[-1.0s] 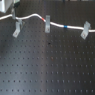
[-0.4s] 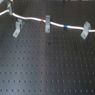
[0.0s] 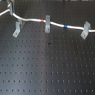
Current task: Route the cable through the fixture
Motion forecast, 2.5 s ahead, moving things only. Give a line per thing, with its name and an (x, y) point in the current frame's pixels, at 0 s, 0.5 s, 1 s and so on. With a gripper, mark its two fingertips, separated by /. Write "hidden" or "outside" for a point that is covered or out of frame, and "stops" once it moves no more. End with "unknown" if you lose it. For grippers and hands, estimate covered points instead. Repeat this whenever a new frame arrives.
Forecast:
robot gripper: (11, 15)/(13, 14) (14, 18)/(16, 17) (15, 18)/(16, 18) (14, 17)/(16, 16) (14, 16)/(16, 15) (14, 14)/(15, 14)

